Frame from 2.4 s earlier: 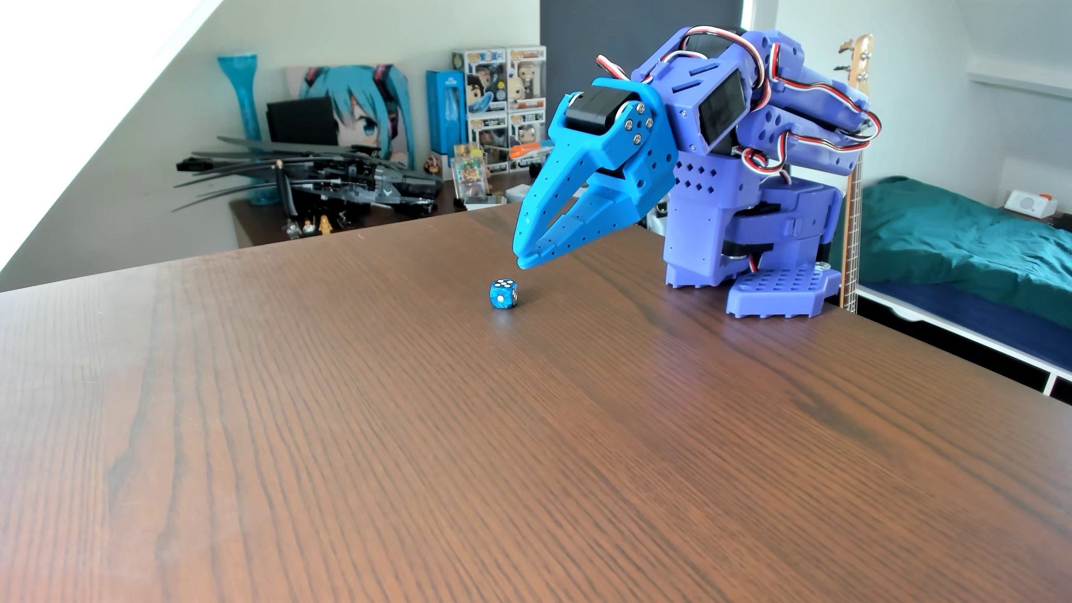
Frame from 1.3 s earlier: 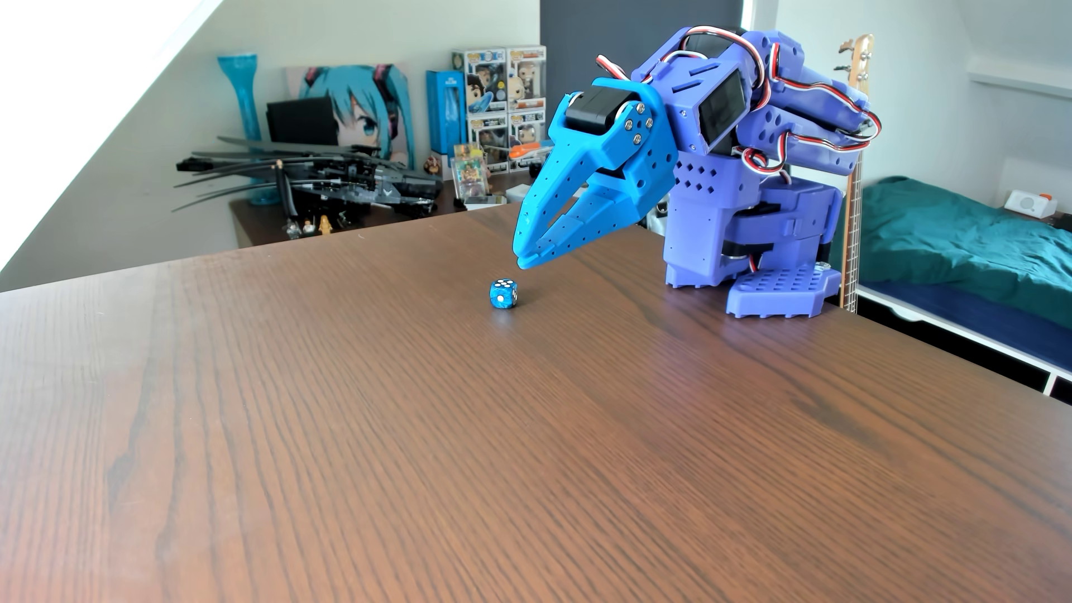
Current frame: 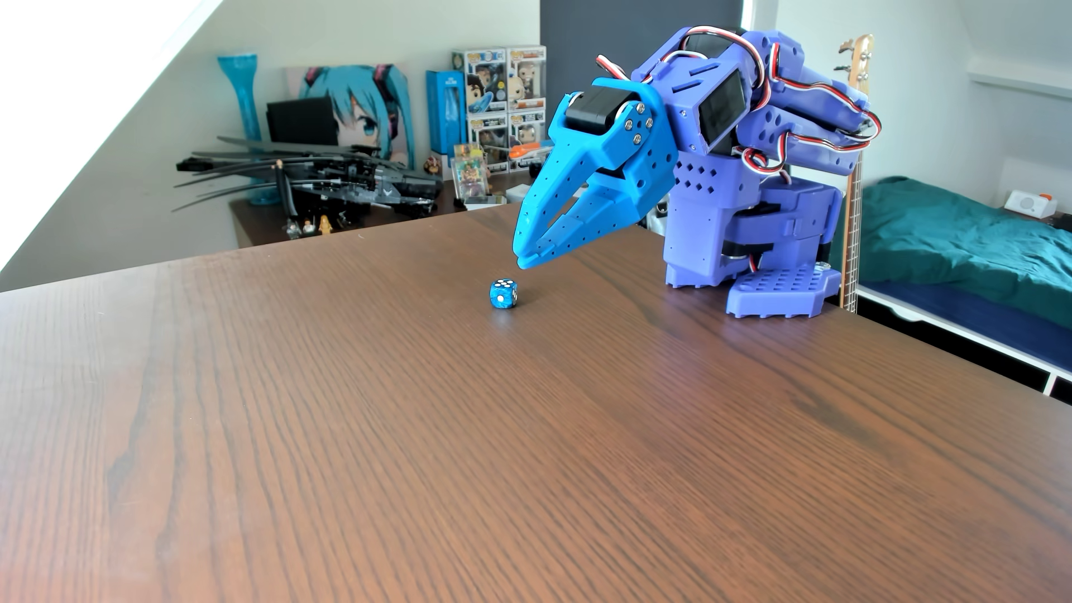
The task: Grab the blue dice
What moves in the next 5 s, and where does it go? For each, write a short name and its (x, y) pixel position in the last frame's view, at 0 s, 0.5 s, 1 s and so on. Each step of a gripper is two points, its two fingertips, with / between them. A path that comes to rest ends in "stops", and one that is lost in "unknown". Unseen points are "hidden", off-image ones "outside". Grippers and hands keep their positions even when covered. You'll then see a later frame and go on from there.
blue robot gripper: (518, 255)/(523, 266) (519, 245)/(525, 250) (527, 248)/(537, 248) (503, 273)/(545, 261) (497, 310)/(547, 287) (487, 318)/(539, 293) (471, 309)/(524, 287) (451, 303)/(508, 283) (458, 300)/(504, 283) (477, 307)/(518, 286) (502, 303)/(522, 286)

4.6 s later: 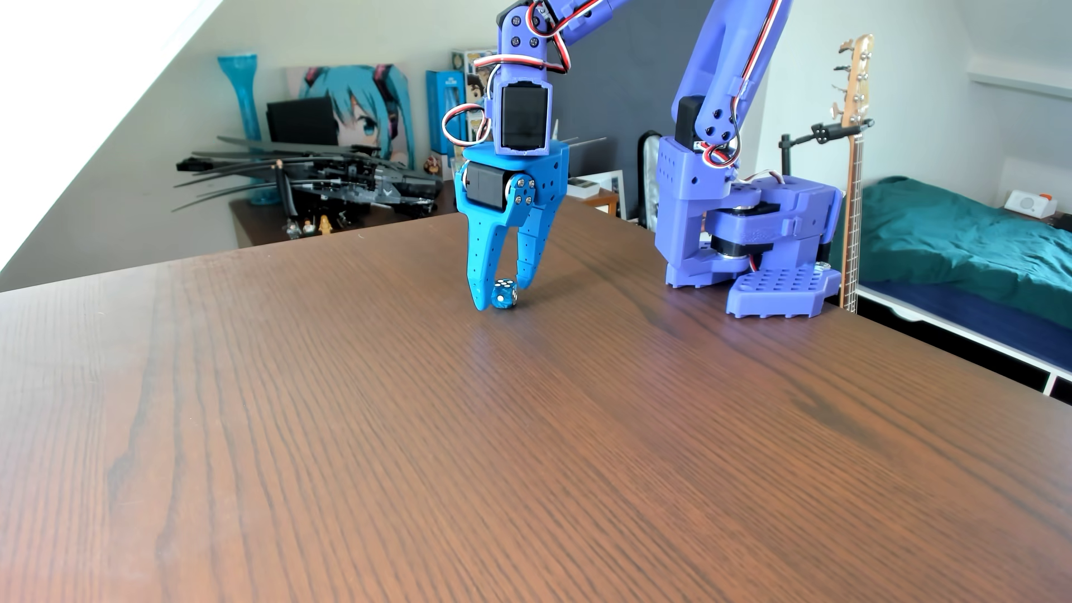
blue dice: (504, 295) (514, 290) (425, 231) hidden (529, 2) (467, 59) (449, 357) (534, 347) stops
blue robot gripper: (481, 308)/(521, 286) (507, 301)/(523, 286) (414, 245)/(439, 233) outside (518, 0)/(544, 17) (449, 54)/(479, 75) (446, 54)/(482, 112) (444, 52)/(482, 116) (468, 116)/(491, 157) (493, 180)/(499, 198) (489, 224)/(492, 238)

